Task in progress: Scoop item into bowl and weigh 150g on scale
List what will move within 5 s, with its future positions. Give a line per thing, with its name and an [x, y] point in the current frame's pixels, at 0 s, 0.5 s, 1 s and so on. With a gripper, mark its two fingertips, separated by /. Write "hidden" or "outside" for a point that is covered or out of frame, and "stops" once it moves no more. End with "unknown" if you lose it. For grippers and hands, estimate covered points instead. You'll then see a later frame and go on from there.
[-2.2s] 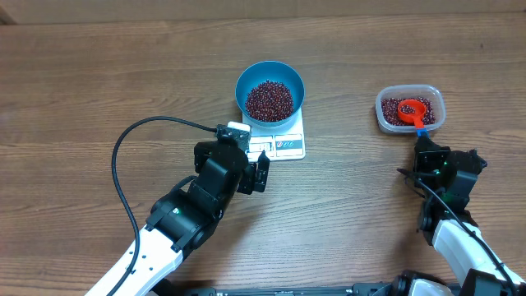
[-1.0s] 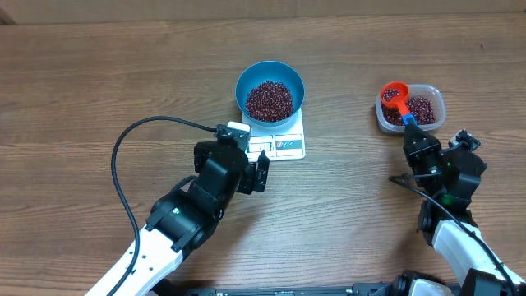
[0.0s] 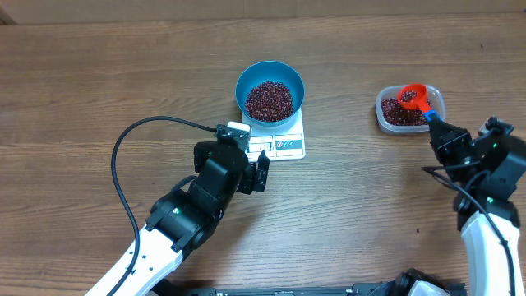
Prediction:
orange scoop with blue handle: [417, 100] [431, 96] [441, 102] [436, 107] [430, 111] [425, 109] [418, 109] [411, 109] [407, 110] [409, 109] [412, 106]
robot's right gripper: [435, 123]/[435, 123] [460, 110]/[460, 110] [456, 121]/[457, 121] [439, 120]/[439, 120] [451, 115]/[452, 115] [439, 118]/[439, 118] [425, 117]/[425, 117] [418, 116]/[418, 116] [426, 117]/[426, 117] [436, 121]/[436, 121] [443, 119]/[443, 119]

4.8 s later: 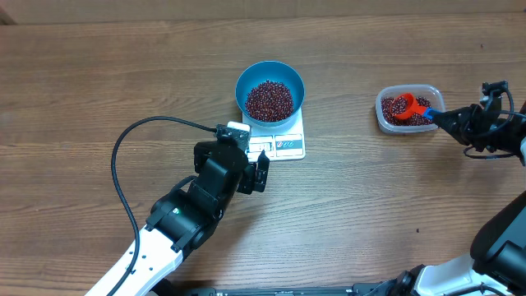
orange scoop with blue handle: [411, 108] [412, 103] [412, 94] [402, 82] [367, 79] [320, 80] [300, 83] [295, 82] [291, 86] [292, 84] [294, 81]
robot's right gripper: [439, 119]/[439, 119] [449, 118]/[449, 118] [446, 112]/[446, 112] [443, 105]/[443, 105] [399, 97]/[399, 97] [356, 92]/[356, 92] [341, 89]/[341, 89] [328, 90]/[328, 90] [326, 91]/[326, 91] [327, 88]/[327, 88] [328, 85]/[328, 85]

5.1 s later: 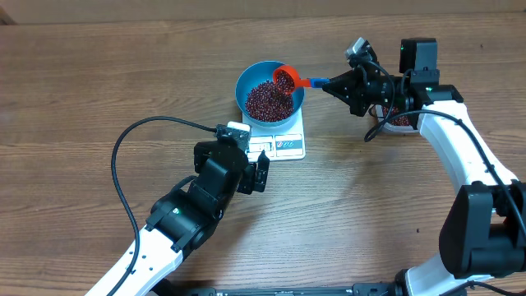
orange scoop with blue handle: [294, 81] [294, 79] [294, 78] [288, 79] [289, 79] [289, 79] [289, 77] [292, 73] [295, 69] [344, 67] [400, 83]
robot's right gripper: [328, 85]/[328, 85] [329, 83]/[329, 83] [328, 83]/[328, 83] [323, 83]/[323, 83] [323, 83]/[323, 83] [323, 83]/[323, 83] [323, 83]/[323, 83] [323, 83]/[323, 83] [324, 83]/[324, 83] [371, 76]/[371, 76] [422, 99]/[422, 99]

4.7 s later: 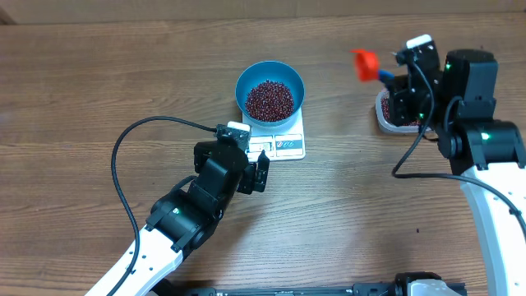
orange scoop with blue handle: [371, 67] [415, 91] hidden hidden hidden [403, 109] [401, 109] [403, 109] [414, 107] [418, 97] [390, 81]
robot's right gripper: [395, 86]/[395, 86] [425, 106]/[425, 106] [425, 113]/[425, 113] [422, 110]/[422, 110] [408, 112]/[408, 112] [416, 112]/[416, 112] [416, 111]/[416, 111] [422, 112]/[422, 112] [441, 114]/[441, 114] [449, 111]/[449, 111] [433, 98]/[433, 98]

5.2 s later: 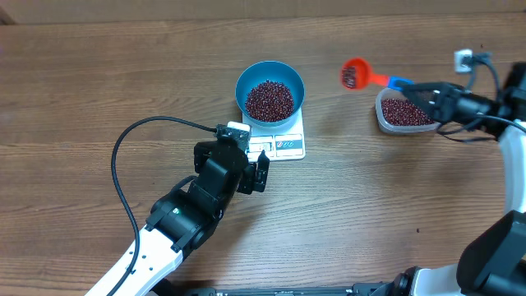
orange scoop with blue handle: [367, 76] [312, 77] [302, 78] [293, 78] stops
robot's right gripper: [402, 89]/[402, 89] [347, 83]/[347, 83] [323, 84]/[323, 84] stops

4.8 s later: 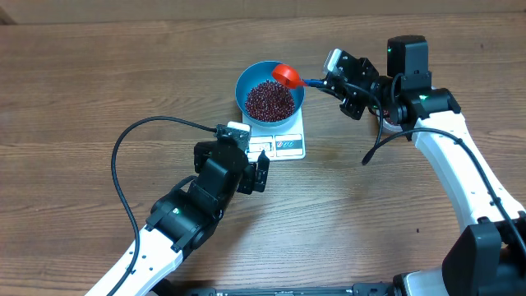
orange scoop with blue handle: [293, 78] [293, 78] [293, 78] [293, 79] [292, 84] [285, 94] [276, 98] [277, 97] [279, 94] [281, 89] [282, 86]
robot's right gripper: [323, 84]/[323, 84] [323, 84]/[323, 84] [323, 84]/[323, 84] [323, 84]/[323, 84] [323, 89]/[323, 89] [310, 99]/[310, 99] [306, 97]/[306, 97] [306, 99]/[306, 99] [307, 96]/[307, 96] [309, 93]/[309, 93] [311, 88]/[311, 88]

